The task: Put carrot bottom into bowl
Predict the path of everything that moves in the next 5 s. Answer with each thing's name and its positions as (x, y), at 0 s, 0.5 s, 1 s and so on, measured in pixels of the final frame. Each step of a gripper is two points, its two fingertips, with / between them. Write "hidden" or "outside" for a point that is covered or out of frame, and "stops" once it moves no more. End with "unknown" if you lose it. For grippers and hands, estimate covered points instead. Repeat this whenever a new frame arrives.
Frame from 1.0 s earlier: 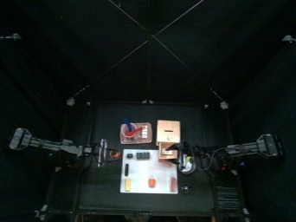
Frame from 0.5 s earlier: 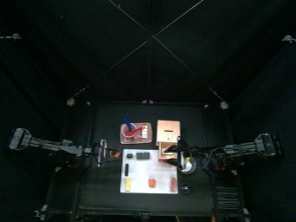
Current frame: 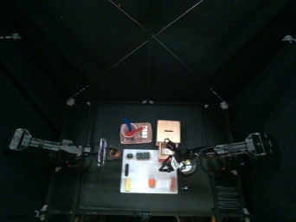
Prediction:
robot's left gripper: (121, 149)/(119, 159) (121, 146)/(120, 157) (120, 145)/(120, 155) (120, 145)/(120, 155) (120, 145)/(120, 155) (120, 145)/(119, 156) (119, 145)/(119, 156) (119, 142)/(120, 152) stops
robot's right gripper: (161, 169)/(163, 163) (161, 174)/(166, 171) (155, 179)/(163, 176) (149, 181)/(158, 179) (147, 184)/(157, 183) (147, 185)/(156, 183) (148, 182)/(156, 179) (169, 172)/(177, 170) (178, 164)/(186, 163) (177, 165)/(185, 165) (175, 165)/(184, 165)

